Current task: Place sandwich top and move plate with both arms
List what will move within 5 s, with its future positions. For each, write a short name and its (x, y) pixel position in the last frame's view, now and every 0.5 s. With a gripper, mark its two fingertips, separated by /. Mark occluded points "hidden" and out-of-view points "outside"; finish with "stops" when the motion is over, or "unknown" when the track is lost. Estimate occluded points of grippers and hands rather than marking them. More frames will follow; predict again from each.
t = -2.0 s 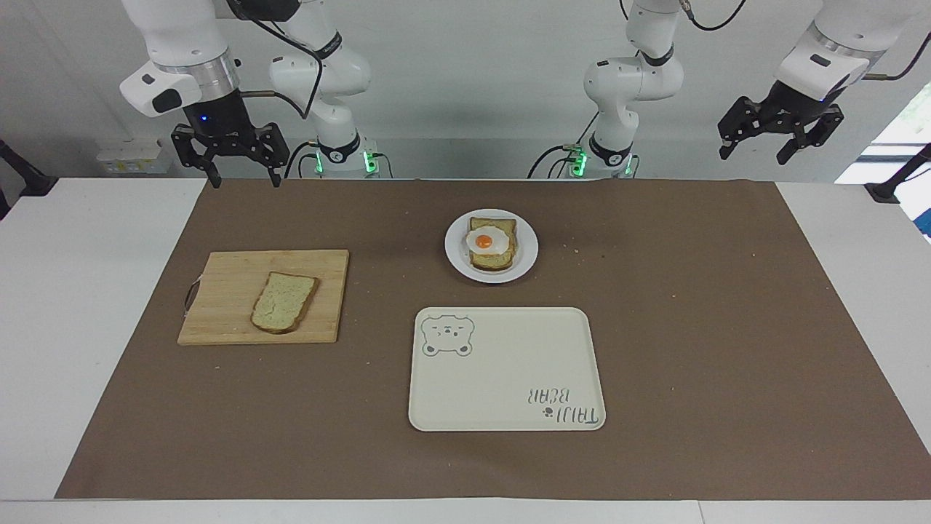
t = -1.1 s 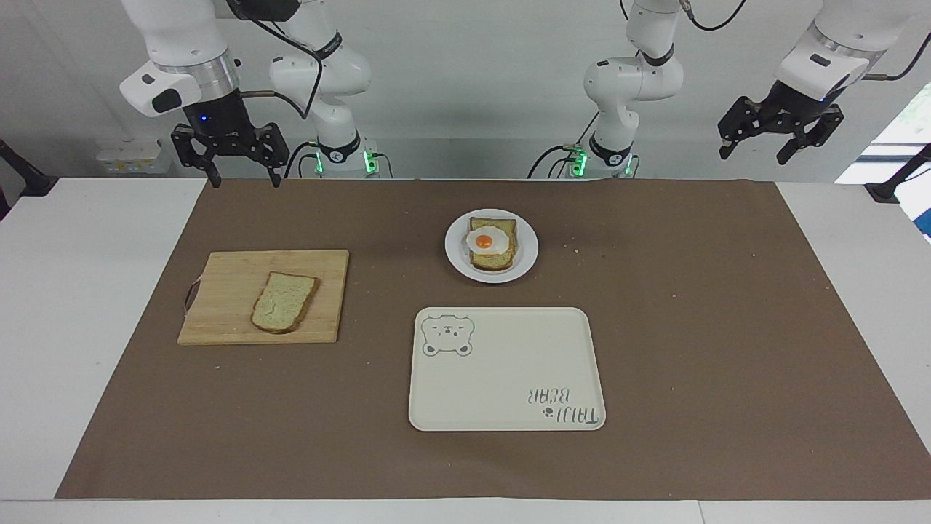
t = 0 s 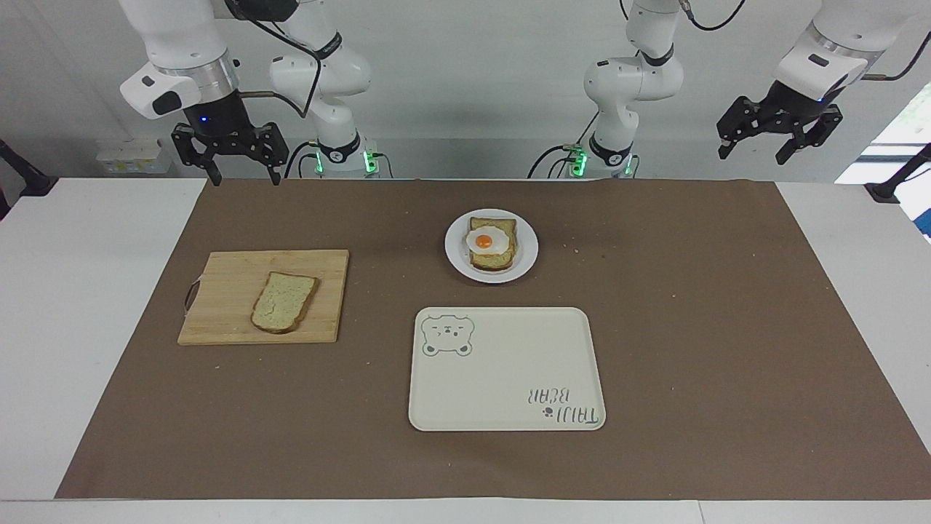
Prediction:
robot's right gripper: (218, 181)/(273, 181) (218, 181)/(273, 181) (212, 181)/(267, 181) (184, 186)/(240, 186) (159, 203)/(213, 204) (180, 273)/(229, 273) (196, 302)/(243, 302) (223, 321)/(265, 321) (233, 323)/(273, 323) (249, 324)/(269, 324) (254, 324)/(258, 324)

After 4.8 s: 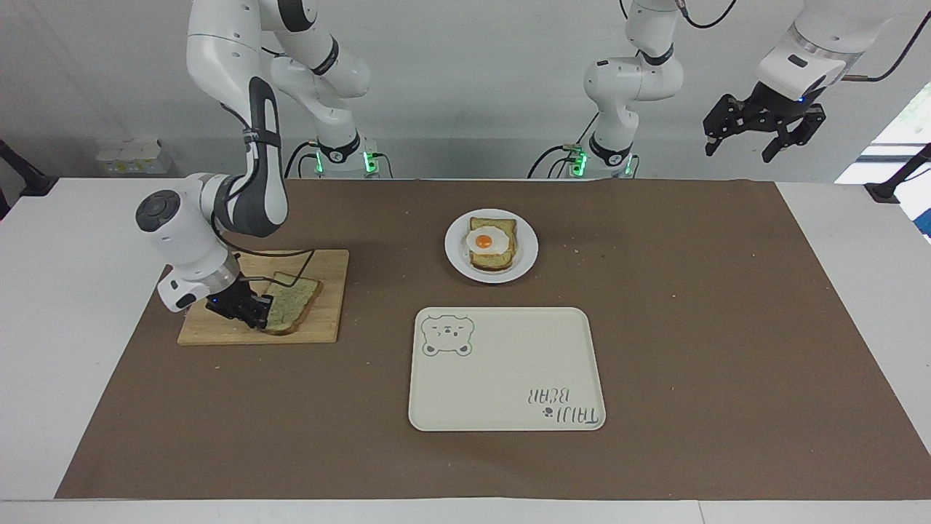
plain bread slice: (289, 304) (292, 304) (305, 282) (335, 257) (398, 232) (445, 221) (483, 213) (491, 206) (494, 205) (499, 209) (496, 214)
robot's right gripper: (253, 324)/(262, 324) (258, 320)/(260, 320) (272, 284)/(274, 284) (318, 258)/(320, 257) (380, 237)/(381, 236) (436, 222)/(437, 222) (473, 207)/(474, 207) (475, 197)/(477, 196) (486, 204)/(487, 203) (485, 206)/(487, 205) (471, 219)/(472, 219)

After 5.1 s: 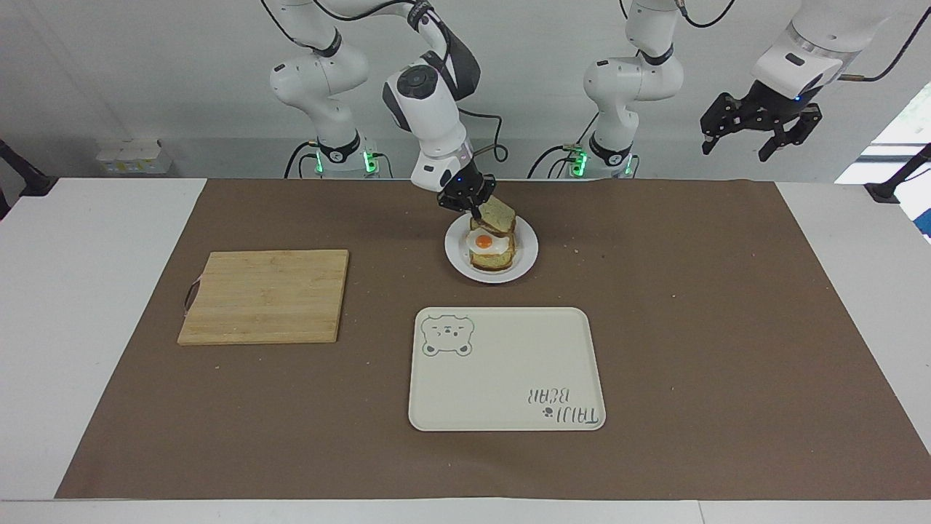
plain bread slice: (495, 215) (487, 223) (487, 238) stops
robot's left gripper: (707, 150)/(760, 157) (707, 150)/(760, 157) (707, 150)/(760, 157) (704, 150)/(757, 157) (704, 150)/(757, 157) (708, 151)/(760, 156) (690, 147)/(736, 159) (655, 189)/(694, 201) (617, 224)/(644, 234) (579, 231)/(596, 245) (553, 232)/(567, 247)
robot's right gripper: (466, 223)/(467, 223) (467, 224)/(468, 224) (472, 241)/(488, 234) (446, 251)/(483, 236) (387, 257)/(429, 246) (304, 237)/(351, 234) (254, 216)/(304, 215) (198, 177)/(254, 180) stops

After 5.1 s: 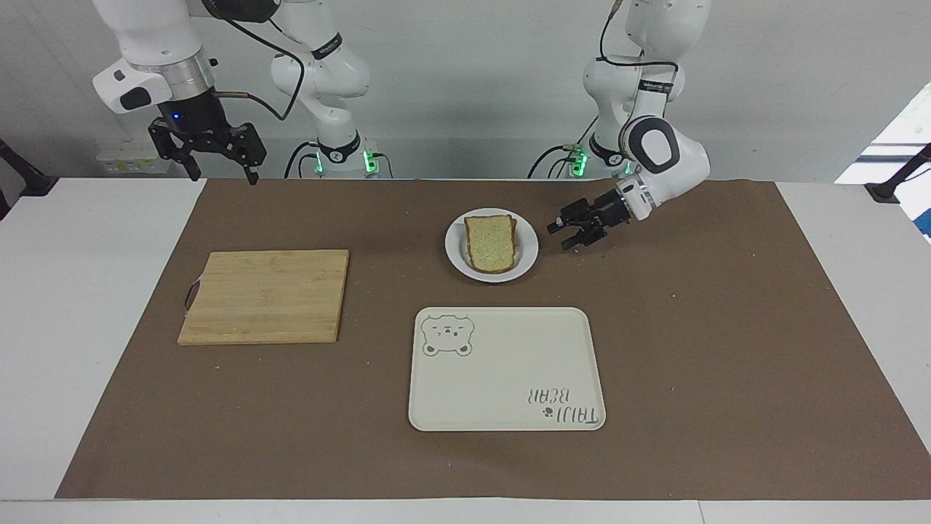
plain bread slice: (490, 243) (490, 243) (490, 243) (491, 250) (494, 263) (503, 290) (512, 334) (516, 349) stops
white round plate: (492, 246) (492, 246) (492, 246) (493, 252) (497, 264) (505, 291) (514, 334) (518, 349) stops
toast slice with brown crust: (492, 243) (492, 243) (492, 243) (493, 250) (495, 263) (503, 290) (513, 334) (516, 348) stops
robot's left gripper: (550, 233)/(563, 247) (538, 239)/(549, 251) (527, 240)/(536, 248) (526, 242)/(527, 243) (531, 249)/(532, 250) (545, 279)/(546, 279) (557, 319)/(558, 319) (559, 335)/(562, 336) (572, 341)/(598, 347) (612, 287)/(649, 300) (683, 223)/(735, 233)

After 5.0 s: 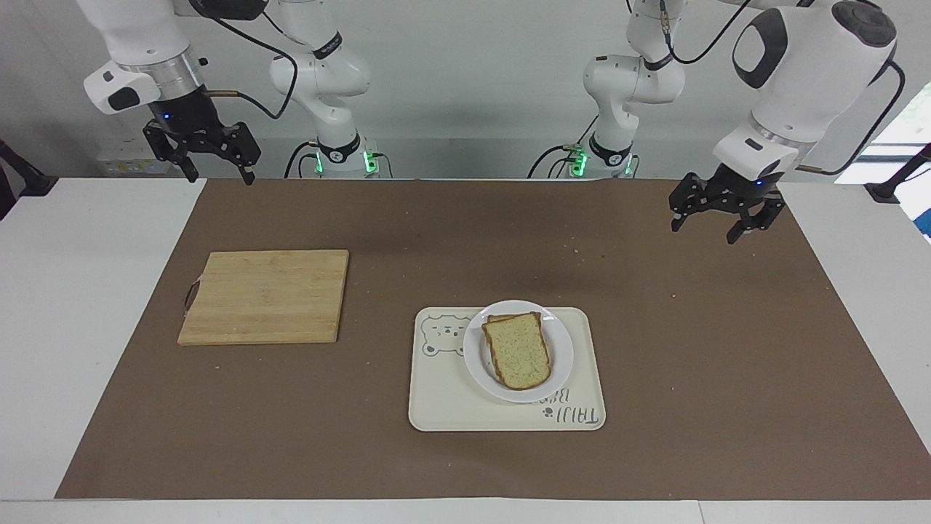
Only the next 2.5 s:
robot's left gripper: (682, 224)/(734, 234) (713, 164)/(770, 172) (735, 149)/(791, 158) (726, 146)/(780, 155) (728, 148)/(782, 158) (725, 153)/(779, 163)

